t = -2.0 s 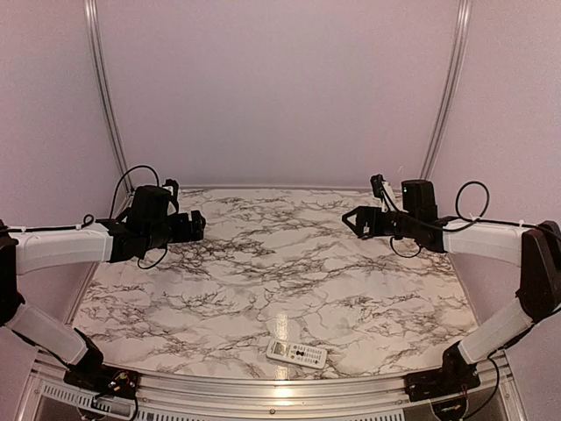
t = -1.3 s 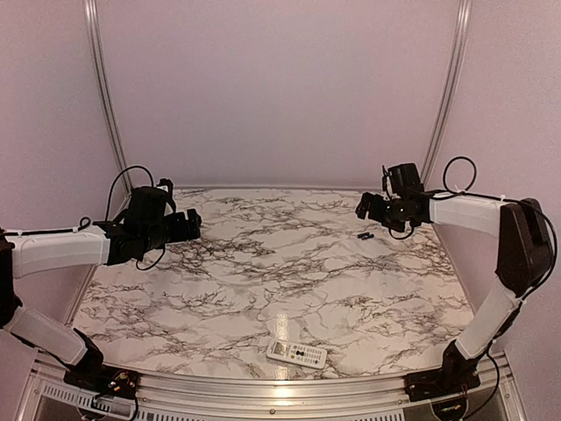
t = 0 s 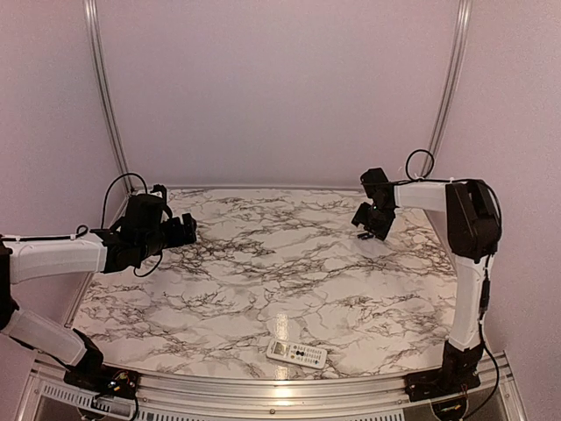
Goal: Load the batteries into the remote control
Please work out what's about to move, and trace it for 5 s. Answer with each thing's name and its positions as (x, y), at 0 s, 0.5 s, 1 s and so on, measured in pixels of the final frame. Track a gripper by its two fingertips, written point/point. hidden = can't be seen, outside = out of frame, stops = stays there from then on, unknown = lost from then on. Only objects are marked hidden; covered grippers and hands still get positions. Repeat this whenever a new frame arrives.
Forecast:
small black battery: (363, 235) (363, 235) (363, 235) (362, 235) (361, 235) (354, 236) (327, 243) (291, 270) (268, 289) hidden (266, 289)
small black battery: (367, 237) (367, 237) (367, 237) (366, 237) (364, 238) (356, 238) (330, 244) (295, 272) (274, 292) hidden (276, 292)
robot's right gripper: (359, 226)/(376, 236) (362, 231)/(376, 238) (364, 232)/(376, 237) (359, 234)/(370, 238) (359, 234)/(367, 237) (354, 233)/(359, 234) (323, 240)/(328, 240) (282, 273)/(287, 271) (262, 297)/(273, 289) (262, 298)/(275, 287) (276, 286)/(296, 270)

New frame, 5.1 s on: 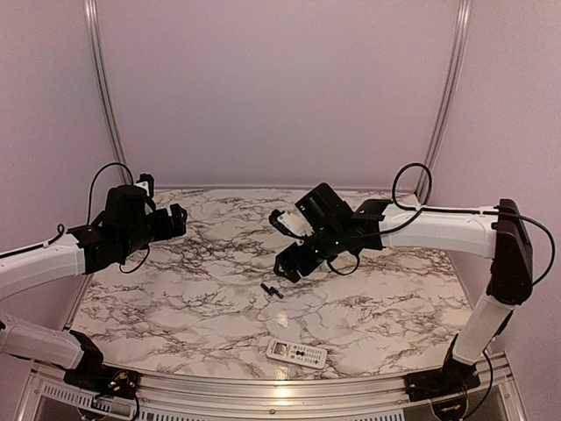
white remote control: (296, 353) (296, 353) (296, 353) (296, 353) (290, 333) (269, 255) (287, 203) (289, 201) (292, 204) (291, 201) (277, 195)
grey battery cover: hidden hidden hidden hidden hidden hidden (284, 219) (284, 218) (287, 221) (286, 217) (273, 212)
robot's left gripper: (154, 220)/(186, 213) (156, 225)/(186, 220) (159, 230)/(189, 225) (158, 232)/(188, 227) (153, 226)/(182, 221) (157, 205)/(182, 201) (195, 209)/(208, 219) (247, 220)/(254, 245) (284, 218)/(296, 246) (290, 224)/(298, 239) (272, 215)/(283, 229)
robot's right gripper: (276, 272)/(299, 254) (279, 315)/(294, 285) (287, 357)/(297, 328) (290, 368)/(296, 343) (287, 358)/(291, 341) (256, 244)/(266, 232) (281, 203)/(282, 195) (290, 203)/(283, 192) (292, 207)/(282, 197) (293, 205)/(282, 195) (290, 211)/(285, 195)

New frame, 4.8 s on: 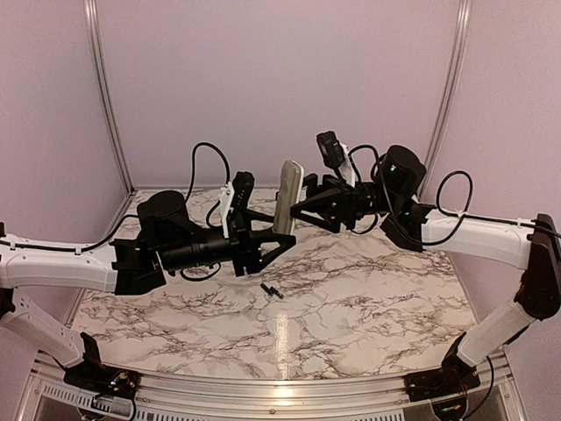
white remote control: (288, 199) (267, 193) (258, 200) (263, 211) (269, 220) (274, 220) (285, 233) (295, 258) (290, 279) (283, 287) (279, 286)
grey battery cover: (282, 216) (264, 210) (255, 216) (260, 225) (264, 234) (269, 234) (281, 247) (291, 272) (289, 292) (285, 301) hidden
robot's left gripper: (285, 223)/(294, 239) (263, 214)/(277, 226) (250, 219)/(267, 229) (255, 234)/(272, 245) (259, 236)/(276, 246) (262, 235)/(279, 245) (246, 219)/(277, 243) (243, 250)/(259, 292) (267, 278)/(272, 308) (277, 285)/(279, 313) (277, 290)/(278, 315)
robot's right gripper: (292, 210)/(279, 196) (296, 196)/(305, 183) (293, 192)/(312, 187) (271, 201)/(289, 198) (267, 201)/(276, 201) (268, 201)/(272, 201) (284, 210)/(287, 211) (288, 245)/(289, 246) (279, 267)/(281, 268) (271, 271)/(273, 273) (269, 272)/(271, 274)

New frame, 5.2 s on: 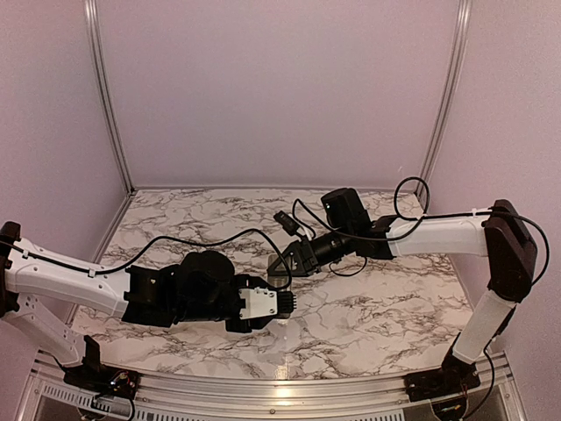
white remote control: (279, 286) (278, 285) (277, 289) (278, 289) (279, 289) (279, 289) (278, 288) (278, 286) (282, 282) (288, 279) (296, 258)
grey battery cover: hidden hidden (276, 303) hidden hidden hidden hidden hidden (279, 295) (285, 292) (292, 270)
robot's left gripper: (276, 290)/(278, 314) (275, 287)/(276, 308) (272, 277)/(275, 299) (274, 284)/(276, 312) (274, 289)/(276, 315) (277, 289)/(278, 314) (278, 290)/(279, 313) (276, 288)/(276, 308) (274, 280)/(276, 301) (273, 284)/(275, 305) (260, 253)/(278, 281)
robot's right gripper: (268, 273)/(270, 274) (267, 272)/(269, 272) (266, 276)/(268, 277) (268, 273)/(270, 275) (267, 275)/(270, 276) (268, 277)/(270, 278) (268, 277)/(270, 278) (268, 273)/(270, 274) (273, 266)/(275, 268) (279, 266)/(281, 269) (290, 244)/(293, 246)

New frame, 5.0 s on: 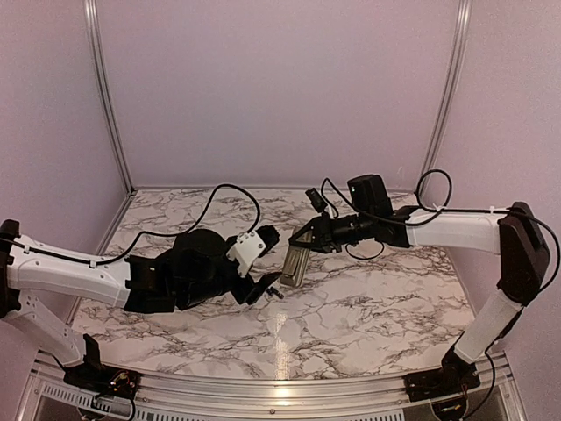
white remote control: (297, 256) (298, 254) (298, 254) (299, 253) (308, 255) (323, 258) (326, 260) (325, 262) stops
grey battery cover: (293, 268) (294, 266) (294, 265) (264, 288) (243, 306) (233, 316) stops
robot's left gripper: (260, 249)/(280, 275) (279, 250)/(299, 265) (281, 256)/(297, 266) (283, 257)/(292, 263) (257, 267)/(267, 273) (238, 268)/(253, 275) (251, 271)/(267, 276) (255, 275)/(270, 280) (254, 276)/(266, 279) (253, 277)/(266, 281) (253, 282)/(262, 284)
robot's right gripper: (291, 241)/(294, 243) (292, 239)/(296, 241) (293, 237)/(296, 239) (293, 236)/(296, 238) (313, 241)/(316, 243) (321, 243)/(324, 245) (321, 246)/(324, 247) (321, 248)/(324, 250) stops

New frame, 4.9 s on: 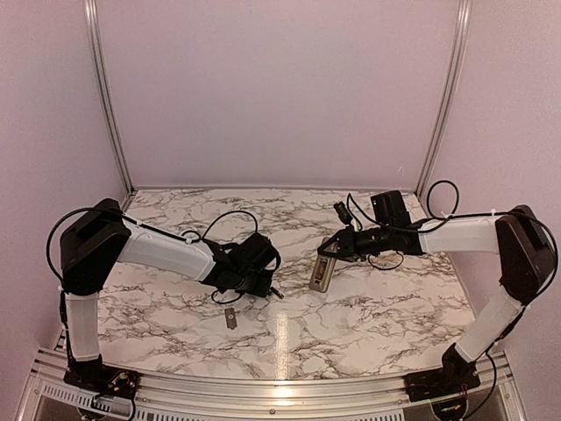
white remote control: (324, 265) (323, 267) (323, 268) (326, 269) (328, 271) (327, 275) (326, 280) (325, 285) (324, 291) (323, 296) (321, 301)
small black battery: (266, 291) (264, 303) (266, 309) (266, 310) (266, 310) hidden hidden hidden hidden hidden hidden
robot's left gripper: (254, 280)/(264, 283) (237, 286)/(250, 291) (249, 288)/(261, 302) (257, 298)/(264, 313) (267, 302)/(271, 313) (268, 316)/(269, 319) (264, 299)/(266, 302) (291, 276)/(293, 278) (298, 302)/(301, 303) (306, 305)/(309, 307) (307, 306)/(310, 307)
robot's right gripper: (319, 251)/(322, 252) (319, 252)/(322, 254) (319, 256)/(322, 258) (321, 255)/(324, 256) (322, 257)/(324, 258) (327, 253)/(329, 253) (330, 253)/(332, 252) (319, 273)/(321, 275) (318, 281)/(320, 284) (317, 285)/(319, 289) (316, 286)/(318, 290)

